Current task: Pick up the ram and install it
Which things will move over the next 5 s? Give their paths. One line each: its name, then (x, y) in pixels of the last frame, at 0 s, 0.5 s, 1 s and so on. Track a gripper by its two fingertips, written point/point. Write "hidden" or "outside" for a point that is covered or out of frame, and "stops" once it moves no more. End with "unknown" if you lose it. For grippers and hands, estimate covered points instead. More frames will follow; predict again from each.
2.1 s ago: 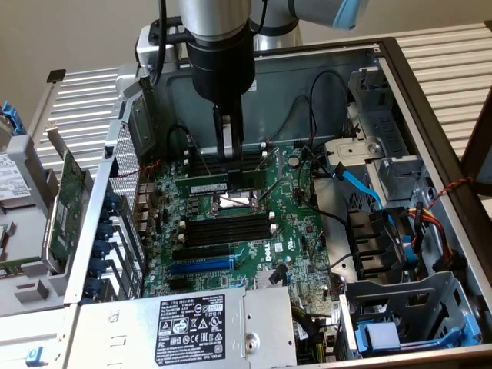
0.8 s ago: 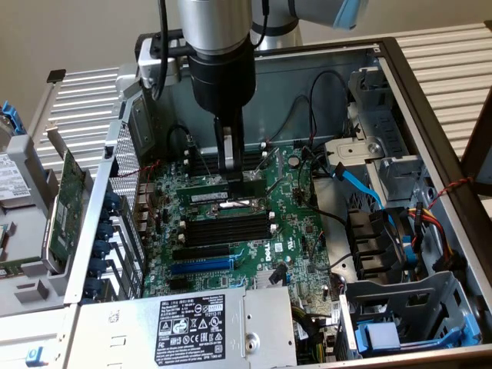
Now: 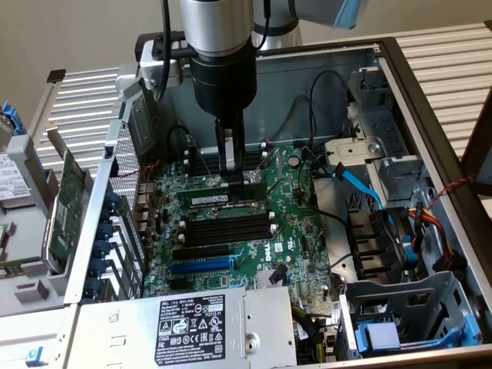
green RAM stick: (223, 195) (224, 197) (225, 199) (225, 201) (225, 203) (225, 206) (225, 208) (226, 209) stops
black robot gripper: (237, 192)/(236, 188) (238, 194)/(237, 190) (238, 196)/(238, 192) (239, 198)/(238, 194) (239, 201)/(238, 197) (239, 203)/(238, 200) (239, 206)/(239, 202) (240, 208)/(239, 204) stops

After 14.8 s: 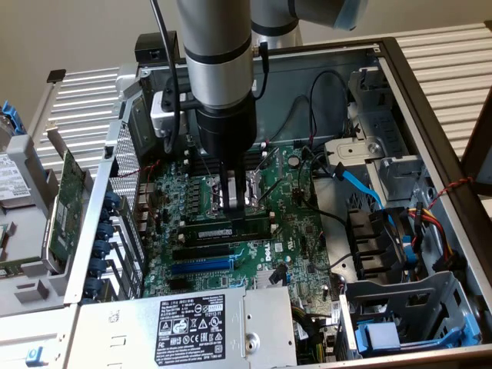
black robot gripper: (238, 228)/(238, 222) (237, 228)/(236, 219) (237, 226)/(235, 216) (236, 222)/(234, 213) (236, 220)/(234, 211) (236, 219)/(234, 210) (235, 219)/(233, 210) (233, 218)/(231, 210) (231, 216)/(230, 211) stops

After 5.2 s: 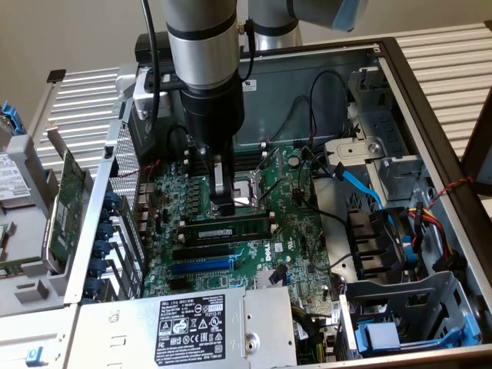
black robot gripper: (228, 214)/(227, 211) (228, 216)/(227, 212) (228, 218)/(227, 214) (228, 219)/(227, 215) (228, 220)/(227, 216) (228, 221)/(227, 218) stops

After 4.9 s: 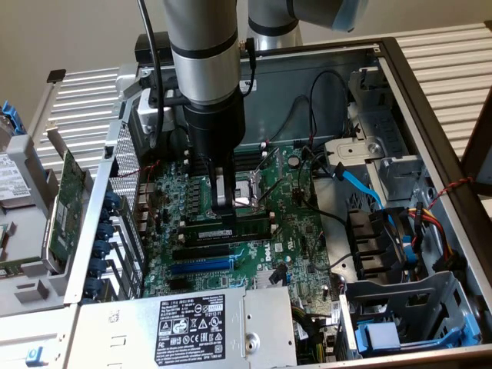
black robot gripper: (229, 224)/(228, 221) (229, 225)/(228, 221) (229, 225)/(228, 221) (229, 225)/(228, 221) (229, 225)/(228, 222) (229, 226)/(228, 222) (229, 226)/(228, 222) (229, 223)/(228, 220) (228, 220)/(228, 216) (228, 217)/(227, 213) (228, 214)/(227, 210)

